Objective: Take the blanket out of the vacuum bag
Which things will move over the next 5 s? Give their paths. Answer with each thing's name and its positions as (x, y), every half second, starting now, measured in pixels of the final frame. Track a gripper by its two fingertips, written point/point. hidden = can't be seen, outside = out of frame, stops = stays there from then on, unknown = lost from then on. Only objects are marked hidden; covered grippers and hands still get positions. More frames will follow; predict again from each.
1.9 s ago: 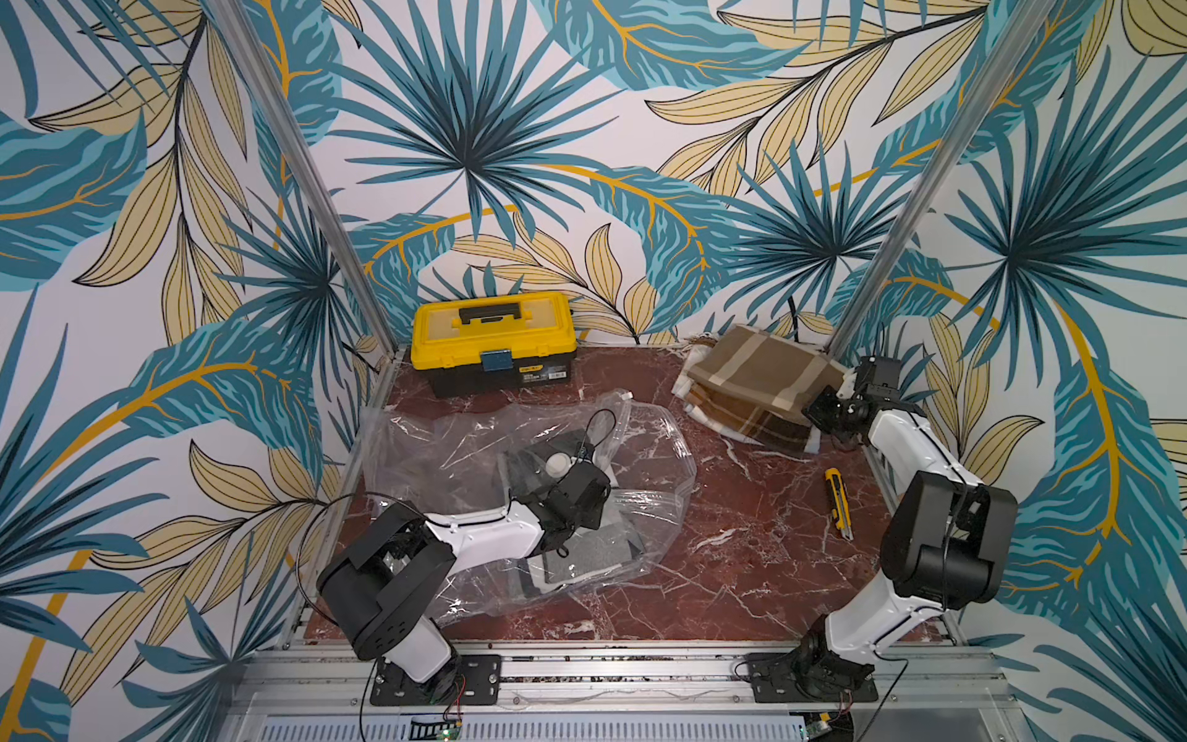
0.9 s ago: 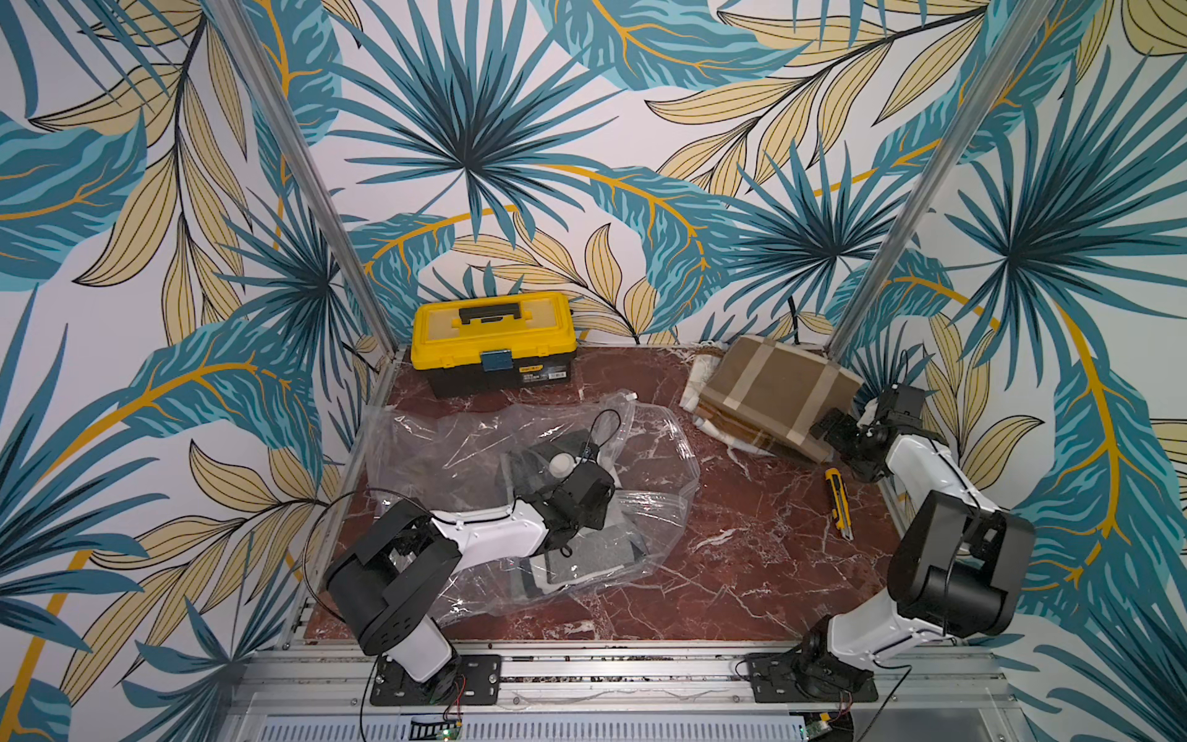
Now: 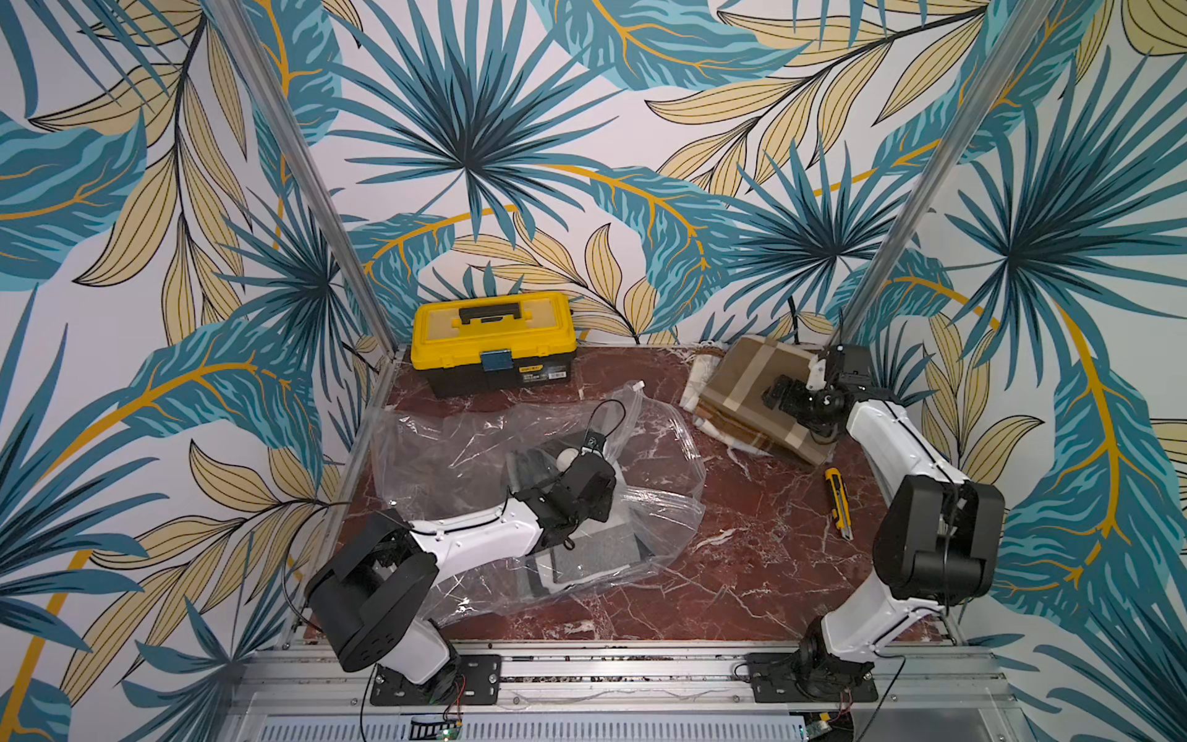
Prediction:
clear plastic vacuum bag: (538, 503) (538, 504) (532, 507) (518, 512) (506, 518) stops
grey checked blanket: (577, 518) (574, 526) (571, 530) (562, 533) (553, 538) (552, 535) (579, 503) (605, 450) (658, 409) (705, 356) (727, 338)
robot's left gripper: (599, 483)/(599, 483) (598, 483)/(598, 483) (585, 478)/(585, 478) (575, 477)/(575, 477) (575, 477)/(575, 477) (557, 474)/(557, 474) (540, 474)/(540, 474) stops
robot's right gripper: (763, 396)/(800, 415) (678, 418)/(707, 427) (625, 459)/(652, 465) (596, 477)/(618, 482) (577, 489)/(588, 491) (580, 495)/(581, 496) (579, 449)/(579, 449) (605, 398)/(606, 398) (671, 351)/(672, 351) (736, 279)/(737, 279) (744, 280)/(745, 281)

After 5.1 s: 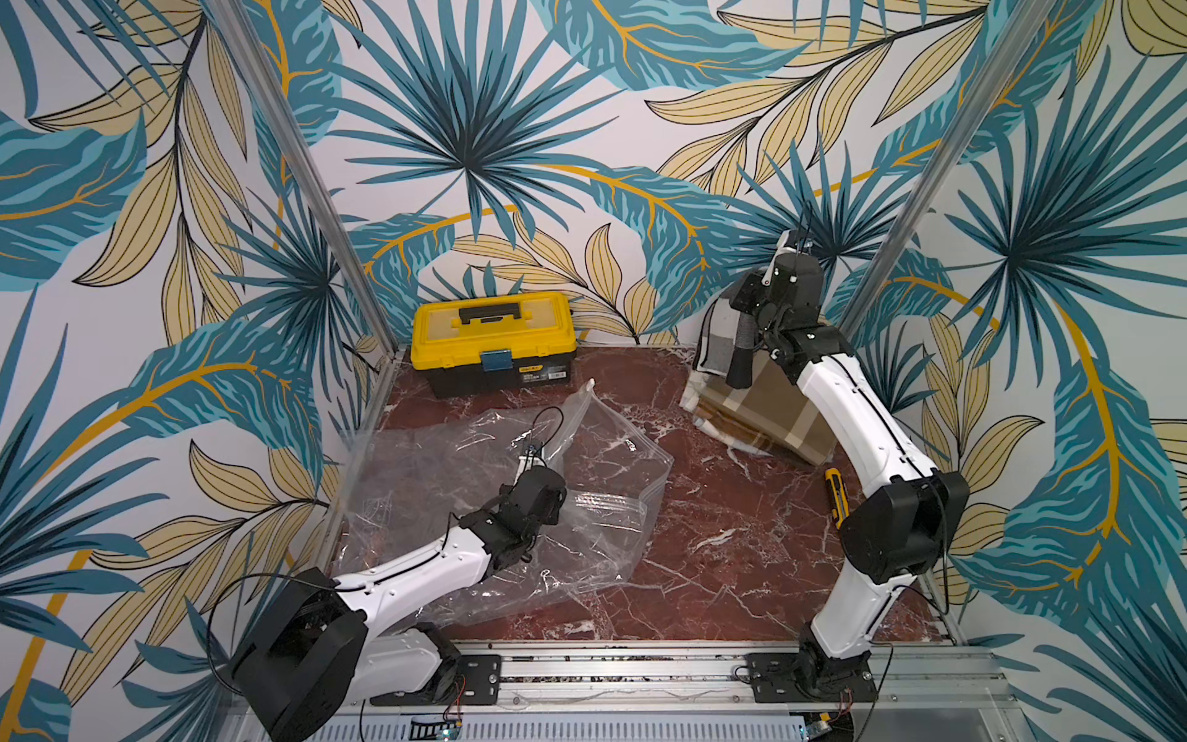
grey checked blanket: (731, 336) (751, 338) (769, 343) (789, 357) (793, 390) (807, 413) (815, 419) stops
robot's right gripper: (751, 275)/(753, 276) (779, 271)/(781, 272) (793, 278)/(795, 278) (813, 316)/(815, 317) (860, 382)/(861, 383) (837, 397)/(875, 420) (772, 384)/(820, 392) (752, 398)/(795, 402) (764, 403)/(803, 410) (771, 404)/(802, 412) (779, 409)/(794, 413)

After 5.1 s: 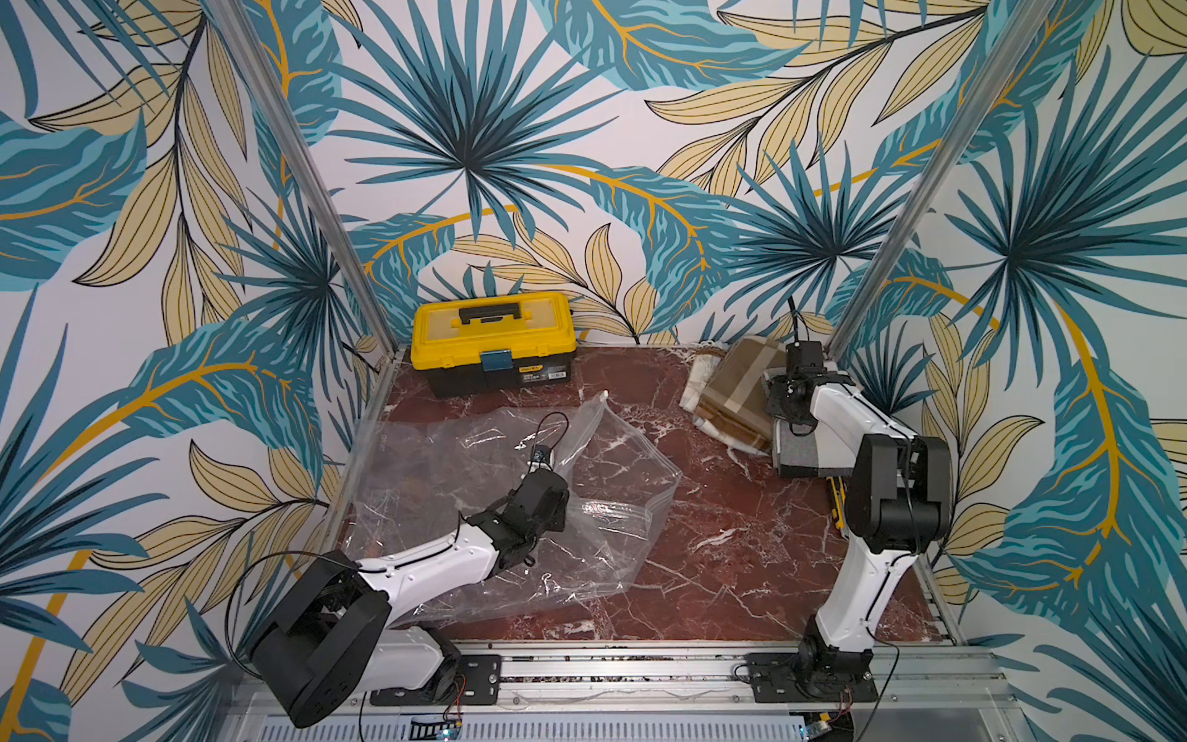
clear plastic vacuum bag: (512, 508) (512, 508) (512, 508) (512, 508) (512, 508) (512, 508) (512, 508) (515, 508) (520, 507) (530, 501) (540, 503)
grey checked blanket: (818, 421) (818, 421) (817, 422) (817, 422) (816, 423) (812, 429) (802, 418) (780, 403) (767, 403) (766, 403) (776, 399)
robot's left gripper: (549, 493)/(549, 493) (549, 493)/(549, 493) (549, 493)/(549, 493) (550, 495)/(550, 495) (550, 495)/(550, 495) (552, 495)/(552, 495) (552, 494)/(552, 494) (553, 498)/(553, 498) (557, 495)/(557, 495) (570, 486)/(570, 486) (579, 490)/(579, 490)
robot's right gripper: (784, 410)/(789, 411) (783, 410)/(785, 410) (766, 405)/(786, 413) (765, 407)/(786, 414) (777, 411)/(779, 412) (775, 383)/(777, 384) (780, 352)/(782, 353) (753, 336)/(754, 337) (724, 345)/(725, 347) (723, 349)/(724, 350) (740, 336)/(741, 337)

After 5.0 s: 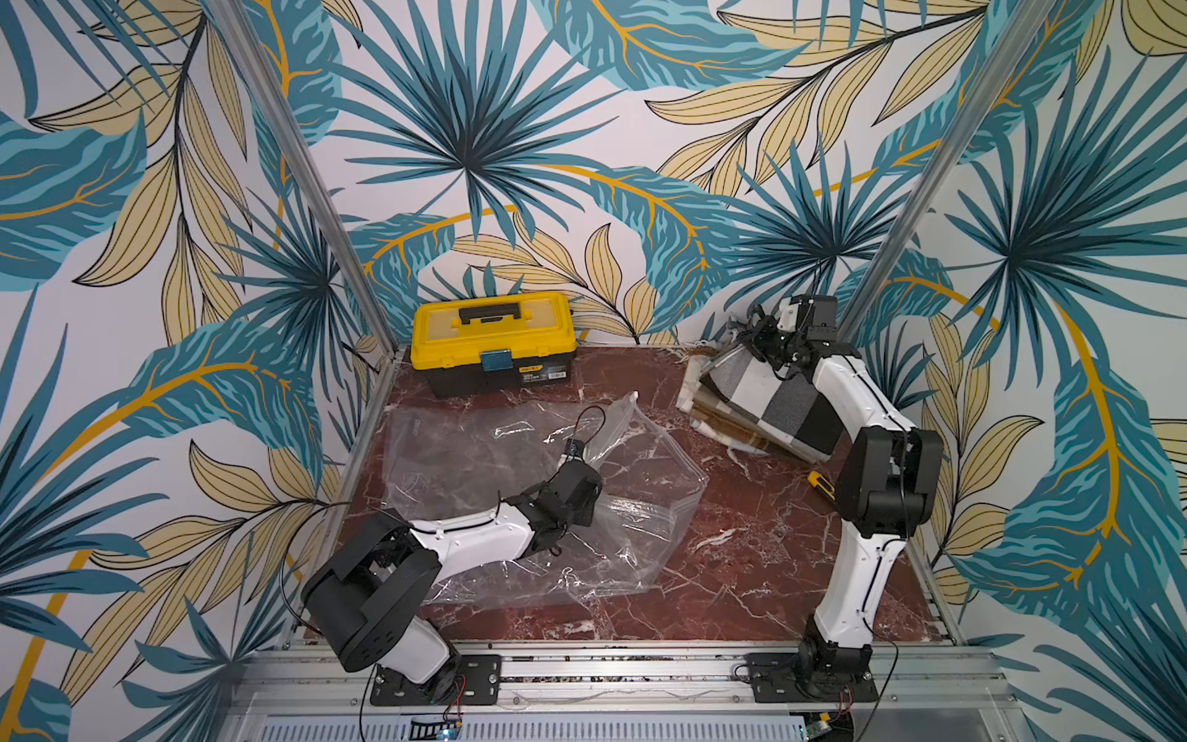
robot's right gripper: (740, 336)/(741, 338) (727, 353)/(728, 354) (723, 351)/(754, 367) (799, 380)/(825, 397) (794, 370)/(819, 383) (800, 381)/(831, 393) (832, 375)/(850, 395) (824, 372)/(836, 389) (816, 383)/(819, 388) (821, 383)/(821, 383) (842, 374)/(842, 375)

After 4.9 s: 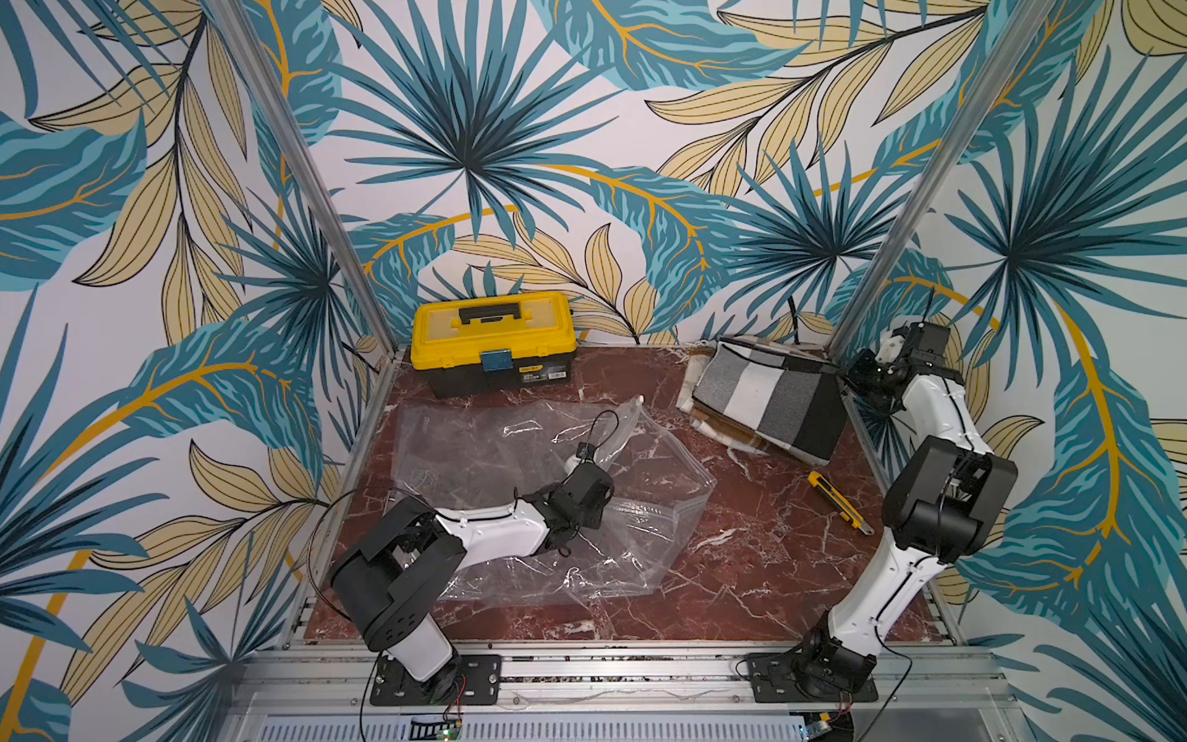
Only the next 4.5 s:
robot's left gripper: (586, 494)/(586, 494) (586, 494)/(586, 494) (588, 494)/(588, 494) (587, 495)/(587, 495) (587, 495)/(587, 495) (587, 495)/(587, 495) (602, 491)/(602, 491) (586, 447)/(620, 470) (463, 438)/(513, 440) (435, 456)/(481, 452)
robot's right gripper: (840, 373)/(841, 373) (853, 371)/(854, 372) (835, 373)/(872, 395) (819, 387)/(842, 407) (824, 396)/(824, 396) (842, 379)/(851, 385) (846, 384)/(889, 407) (750, 390)/(790, 405) (718, 465)/(761, 469) (732, 447)/(775, 445)

